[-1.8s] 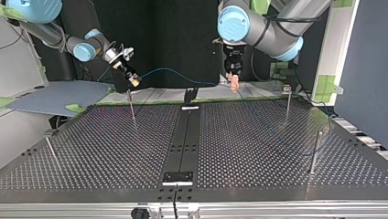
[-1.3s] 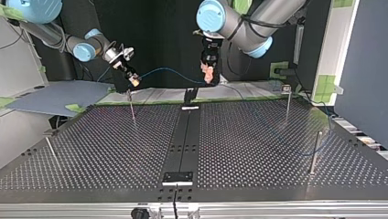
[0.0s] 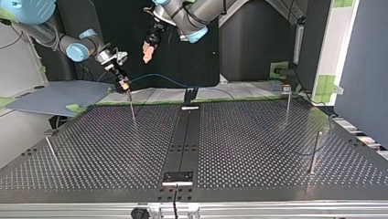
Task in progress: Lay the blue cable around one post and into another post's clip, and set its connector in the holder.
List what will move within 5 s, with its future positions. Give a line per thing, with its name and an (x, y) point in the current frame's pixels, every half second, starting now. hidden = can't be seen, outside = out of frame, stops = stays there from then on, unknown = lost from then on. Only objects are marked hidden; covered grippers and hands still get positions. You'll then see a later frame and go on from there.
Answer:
blue cable: (241, 106) (240, 106) (239, 106) (238, 106) (238, 106) (238, 106) (237, 107) (236, 108) (236, 108) (235, 109) (232, 112)
robot's left gripper: (148, 50) (156, 54) (155, 60) (154, 65) (155, 63) (152, 69) (151, 70) (154, 74) (158, 83) (158, 87) (153, 89)
robot's right gripper: (127, 85) (125, 85) (124, 85) (123, 86) (123, 86) (123, 86) (120, 88) (119, 89) (119, 89) (116, 90) (109, 93)

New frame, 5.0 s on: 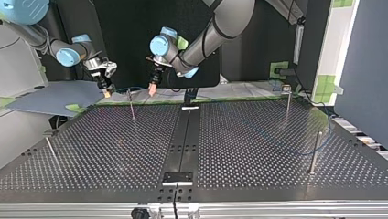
blue cable: (232, 112) (233, 110) (233, 109) (231, 110) (230, 112) (229, 113) (227, 115) (226, 117) (226, 116) (230, 109) (231, 111)
robot's left gripper: (153, 89) (155, 88) (159, 92) (162, 96) (162, 99) (164, 101) (165, 104) (166, 106) (166, 106) (162, 99) (163, 95)
robot's right gripper: (109, 93) (107, 95) (106, 97) (105, 98) (103, 99) (99, 101) (95, 103) (94, 106) (92, 107) (94, 106) (95, 105)

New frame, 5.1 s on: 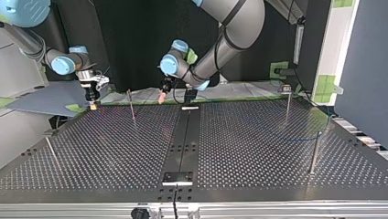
robot's left gripper: (163, 94) (159, 90) (159, 90) (159, 82) (157, 82) (157, 83) (157, 84) (158, 84) (157, 84) (156, 84) (154, 77)

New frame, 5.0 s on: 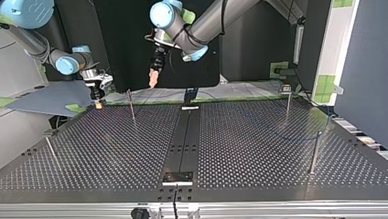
robot's left gripper: (154, 77) (173, 72) (206, 79) (239, 77) (274, 65) (290, 79) (309, 79) (318, 86) (313, 94) (324, 102) (329, 109)

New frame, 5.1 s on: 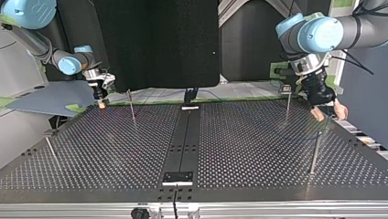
blue cable: (235, 108) (235, 107) (236, 109) (237, 113) (240, 120) (238, 117) (237, 116) (235, 115) (233, 115) (231, 114) (228, 114)
robot's left gripper: (327, 111) (336, 122) (353, 133) (347, 153) (371, 166) (355, 157) (351, 151) (340, 150) (333, 145) stops
robot's right gripper: (104, 104) (105, 103) (106, 104) (107, 104) (107, 104) (108, 104) (108, 104) (106, 103) (98, 101) (94, 102) (95, 97)

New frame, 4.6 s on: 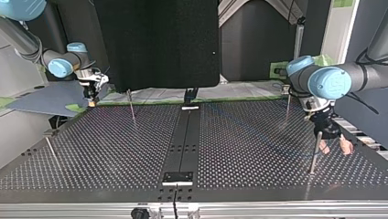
blue cable: (230, 114) (227, 114) (223, 114) (219, 114) (213, 115) (207, 117) (208, 117) (209, 117) stops
robot's right gripper: (94, 101) (95, 97) (85, 100) (70, 114) (56, 114) (36, 120) (40, 116) (43, 120) (46, 126) (49, 127) (50, 129)

